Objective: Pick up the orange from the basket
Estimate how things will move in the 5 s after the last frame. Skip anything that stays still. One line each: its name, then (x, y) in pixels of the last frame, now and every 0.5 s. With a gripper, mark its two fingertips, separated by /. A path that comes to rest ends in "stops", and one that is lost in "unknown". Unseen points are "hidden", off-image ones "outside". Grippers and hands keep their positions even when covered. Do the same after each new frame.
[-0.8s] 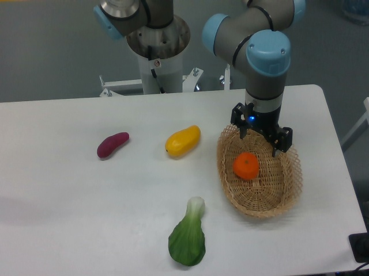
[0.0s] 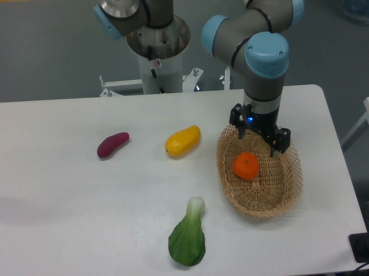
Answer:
orange: (246, 166) (246, 166) (246, 166) (246, 166) (246, 166) (246, 166) (246, 166) (247, 167) (250, 168) (262, 170) (254, 165)
gripper: (272, 154)/(243, 138) (275, 159)/(248, 140) (263, 161)/(236, 145) (264, 165)/(234, 155) (262, 166)/(233, 158) (259, 166)/(230, 157) (260, 167)/(234, 159) (258, 167)/(236, 161) (259, 168)/(239, 162) (276, 173)/(254, 167) (269, 166)/(244, 158)

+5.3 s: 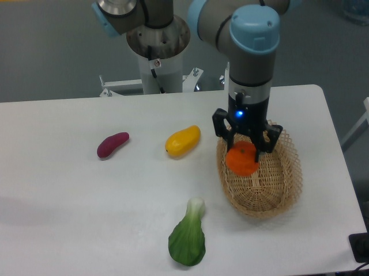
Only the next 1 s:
orange: (242, 159) (234, 151) (233, 152)
gripper: (257, 160)/(232, 152) (246, 153)/(222, 143) (246, 154)/(222, 144)

